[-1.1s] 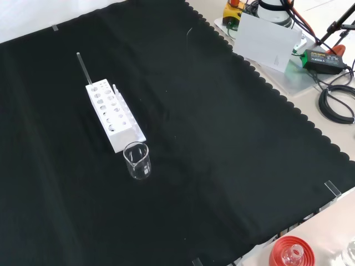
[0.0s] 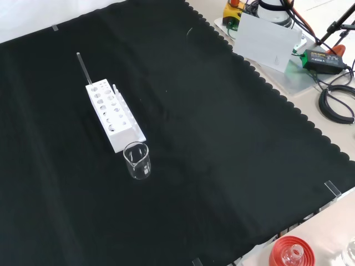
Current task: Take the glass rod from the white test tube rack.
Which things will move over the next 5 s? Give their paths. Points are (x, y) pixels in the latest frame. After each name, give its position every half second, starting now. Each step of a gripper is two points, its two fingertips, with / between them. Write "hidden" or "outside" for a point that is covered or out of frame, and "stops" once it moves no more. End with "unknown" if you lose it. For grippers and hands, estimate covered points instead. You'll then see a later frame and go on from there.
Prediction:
black and white robot gripper: outside outside outside outside outside outside outside outside outside (68, 5)/(102, 6) (68, 15)/(102, 17)

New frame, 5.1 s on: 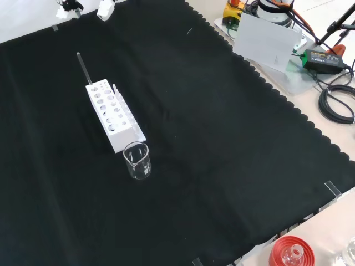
glass rod: (90, 81) (90, 81) (90, 81) (90, 81) (90, 81) (90, 81) (91, 81) (93, 80) (90, 76) (89, 70) (88, 63)
black and white robot gripper: (68, 17)/(103, 19) (68, 27)/(102, 27) (69, 37)/(101, 35) (69, 45)/(99, 43) (70, 53)/(99, 51) (75, 64)/(100, 60) (80, 69)/(97, 65) (82, 66)/(90, 65) (84, 64)/(93, 63) (82, 58)/(90, 55) (80, 50)/(89, 47)

